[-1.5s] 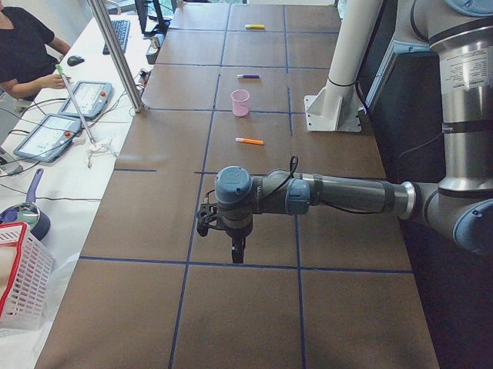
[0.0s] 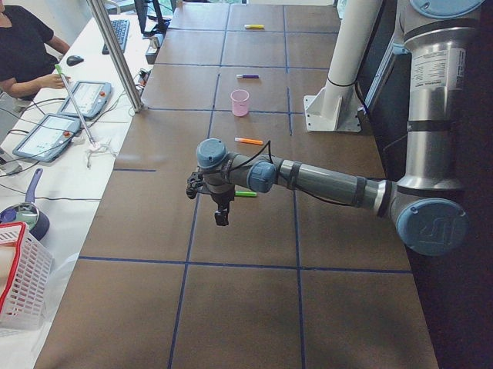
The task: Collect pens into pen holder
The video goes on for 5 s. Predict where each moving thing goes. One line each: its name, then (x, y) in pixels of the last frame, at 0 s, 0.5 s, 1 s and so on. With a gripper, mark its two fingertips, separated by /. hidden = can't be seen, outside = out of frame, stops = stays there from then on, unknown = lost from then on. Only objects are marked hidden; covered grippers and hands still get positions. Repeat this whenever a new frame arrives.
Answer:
green pen: (243, 194) (243, 194) (243, 194) (243, 194) (243, 194) (243, 194) (243, 194) (240, 171) (237, 134) (235, 105) (236, 95)
robot's left gripper: (227, 224)/(232, 202) (230, 208)/(234, 189) (235, 200)/(239, 183) (231, 202)/(235, 186) (233, 202)/(236, 188) (234, 199)/(236, 191) (235, 197)/(236, 193) (232, 182)/(233, 179) (226, 130)/(228, 127) (225, 95)/(227, 92) (233, 80)/(234, 77)

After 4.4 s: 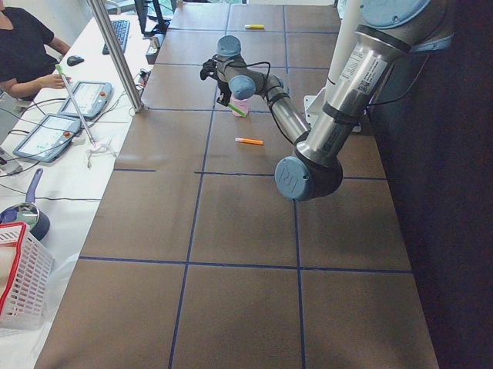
green pen: (234, 108) (236, 98) (237, 89) (239, 90) (240, 97) (240, 102) stops
robot's left gripper: (225, 101)/(227, 98) (231, 83)/(232, 80) (233, 82)/(234, 79) (231, 88)/(232, 84) (231, 87)/(236, 74) (231, 81)/(238, 65) (232, 84)/(238, 67) (232, 84)/(238, 67) (232, 84)/(238, 67) (233, 85)/(239, 69) (234, 94)/(239, 80)
robot's right gripper: (265, 3)/outside (265, 3)/outside (266, 3)/outside (266, 4)/outside (266, 7)/(266, 2) (261, 13)/(261, 7) (253, 21)/(253, 15) (251, 26)/(253, 21) (251, 29)/(252, 24) stops

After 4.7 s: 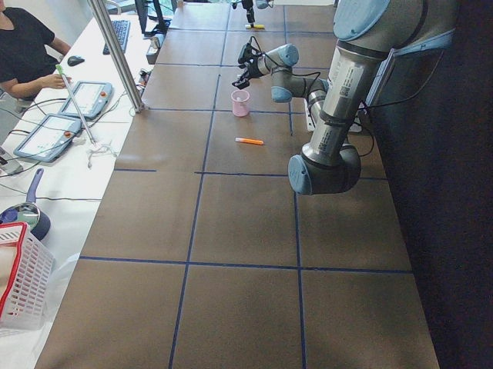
yellow pen: (254, 26) (254, 26) (254, 26) (252, 26) (249, 24) (242, 27) (234, 43) (236, 55) (239, 67) (240, 76) hidden
robot's left gripper: (233, 89)/(239, 73) (234, 98)/(239, 83) (232, 99)/(238, 86) (232, 97)/(239, 83) (232, 100)/(239, 87) (233, 110)/(241, 99) (234, 123)/(243, 113) (234, 135)/(244, 126) (234, 140)/(244, 131) stops
robot's right gripper: (252, 30)/(253, 26) (252, 30)/(253, 26) (251, 31)/(252, 28) (251, 31)/(251, 30) (247, 25)/(246, 25) (238, 29)/(237, 29) (231, 41)/(230, 41) (229, 58)/(229, 58) (237, 70)/(237, 69) (238, 79)/(238, 77) (238, 79)/(239, 75)

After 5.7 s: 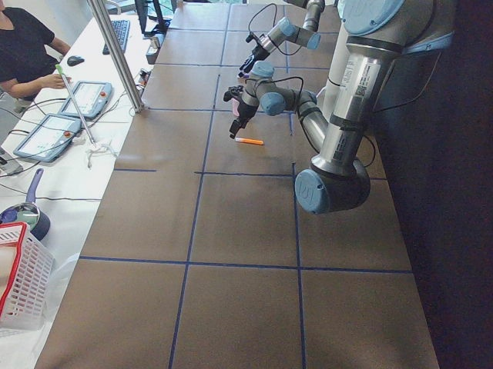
orange pen: (250, 141) (250, 141) (250, 141) (250, 141) (250, 141) (250, 141) (250, 141) (248, 137) (244, 124) (241, 112) (239, 101)
robot's left gripper: (232, 139)/(242, 129) (236, 143)/(244, 132) (241, 146)/(246, 133) (240, 145)/(244, 132) (239, 146)/(241, 135) (243, 147)/(245, 137) (245, 147)/(247, 139) (246, 146)/(247, 142) (246, 142)/(246, 140) (236, 113)/(237, 111) (234, 87)/(235, 84)
robot's right gripper: (238, 78)/(239, 72) (235, 72)/(237, 67) (234, 59)/(236, 54) (240, 42)/(242, 39) (242, 40)/(245, 36) (242, 40)/(244, 36) (242, 40)/(244, 36) (242, 40)/(245, 36) (242, 39)/(244, 35) stops

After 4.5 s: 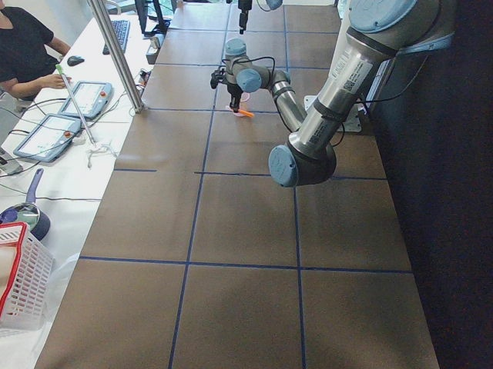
orange pen: (240, 111) (239, 101) (238, 90) (239, 89) (239, 94) (240, 98) stops
robot's left gripper: (235, 112)/(236, 110) (234, 86)/(235, 83) (238, 84)/(238, 81) (231, 86)/(231, 83) (232, 93)/(233, 90) (235, 90)/(237, 80) (238, 82)/(242, 68) (238, 109)/(242, 95) (240, 129)/(245, 118) (242, 133)/(248, 124) (242, 133)/(248, 124)
robot's right gripper: (241, 36)/(243, 33) (240, 36)/(243, 32) (240, 36)/(243, 32) (240, 36)/(243, 32) (240, 36)/(243, 32) (241, 38)/(243, 34) (244, 56)/(246, 51) (250, 72)/(252, 65) (246, 78)/(247, 70) (242, 80)/(243, 73) (244, 80)/(245, 74)

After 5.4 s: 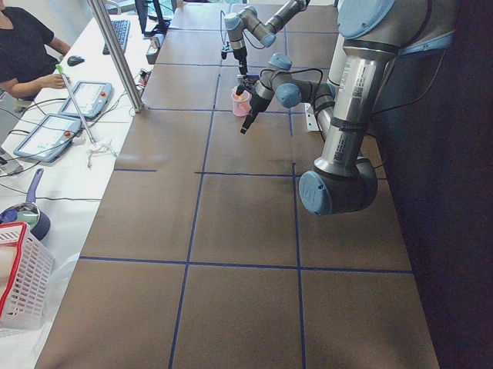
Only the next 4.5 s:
purple pen: (248, 76) (248, 74) (247, 73) (247, 71) (245, 71) (244, 72) (243, 74) (243, 78) (242, 83) (241, 95)

